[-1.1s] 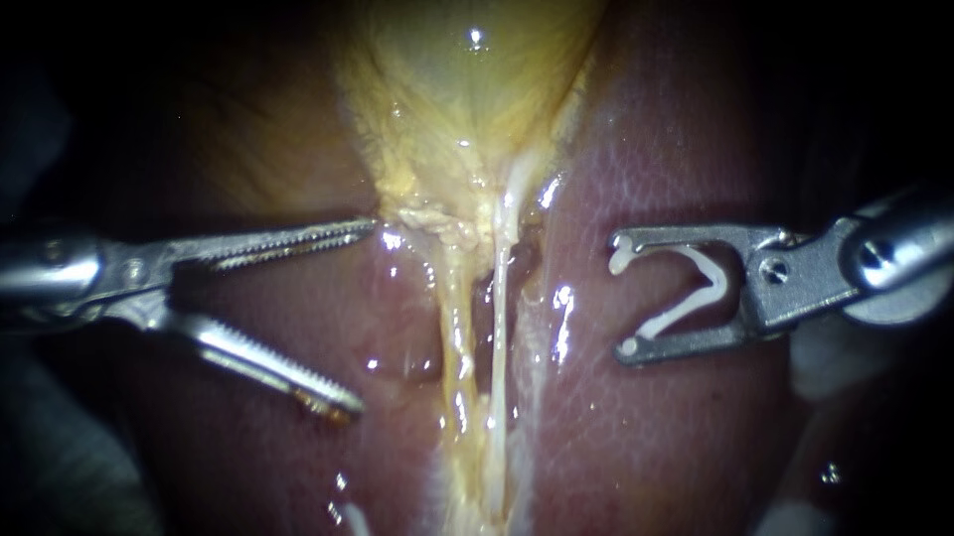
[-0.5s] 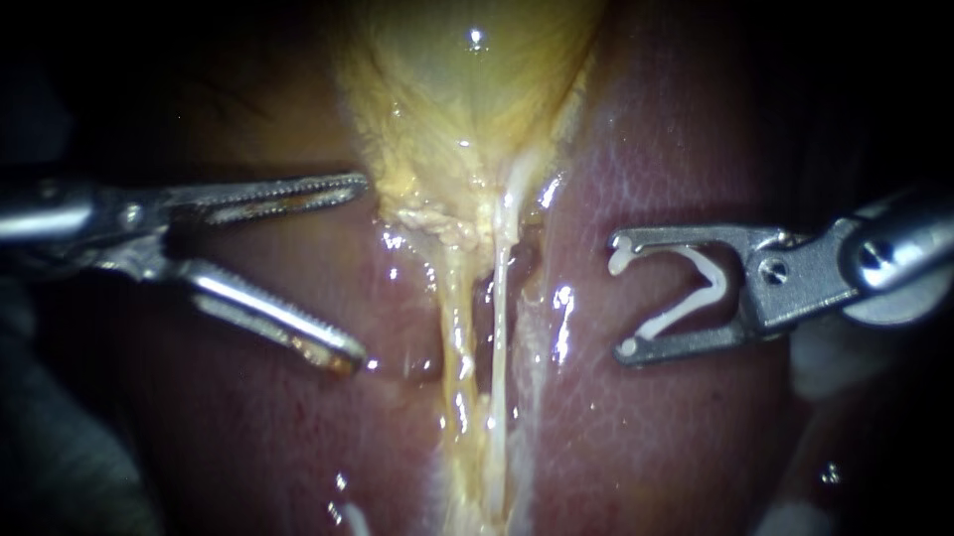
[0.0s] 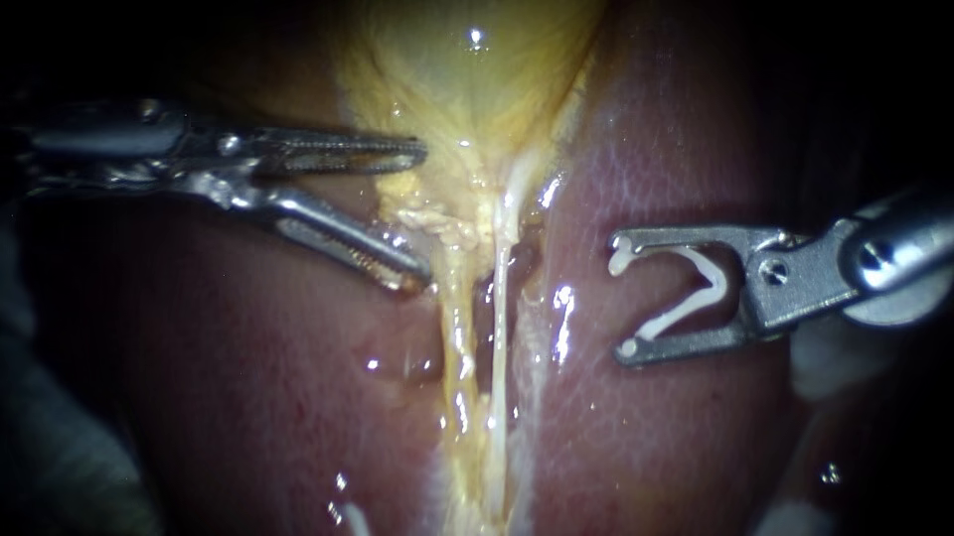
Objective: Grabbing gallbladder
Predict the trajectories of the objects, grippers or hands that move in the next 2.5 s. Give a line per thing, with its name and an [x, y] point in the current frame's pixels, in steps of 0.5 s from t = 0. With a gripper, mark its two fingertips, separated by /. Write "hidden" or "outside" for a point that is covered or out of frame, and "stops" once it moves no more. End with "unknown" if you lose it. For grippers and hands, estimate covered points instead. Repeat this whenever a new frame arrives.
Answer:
left gripper: [423, 150]/[429, 278] [433, 173]/[438, 260] [439, 189]/[441, 242] [442, 197]/[438, 225] [432, 192]/[426, 211] [395, 159]/[388, 180]

